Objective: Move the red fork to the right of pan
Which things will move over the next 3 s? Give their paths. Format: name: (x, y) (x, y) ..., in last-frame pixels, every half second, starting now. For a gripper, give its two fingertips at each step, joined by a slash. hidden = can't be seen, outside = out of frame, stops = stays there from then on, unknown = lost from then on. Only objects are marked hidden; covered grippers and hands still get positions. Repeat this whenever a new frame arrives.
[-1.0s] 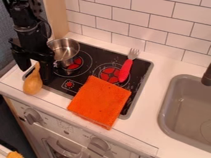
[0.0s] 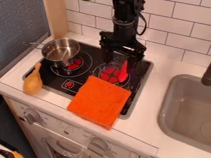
fork with red handle: (127, 66) (127, 66) (127, 65) (124, 64) (120, 59) (103, 57) (84, 61)
black robot gripper: (107, 63)/(132, 72) (107, 70)/(129, 79) (107, 76)/(128, 82) (109, 77)/(123, 81) (106, 72)/(117, 75) (87, 69)/(99, 73) (67, 73)/(79, 76)

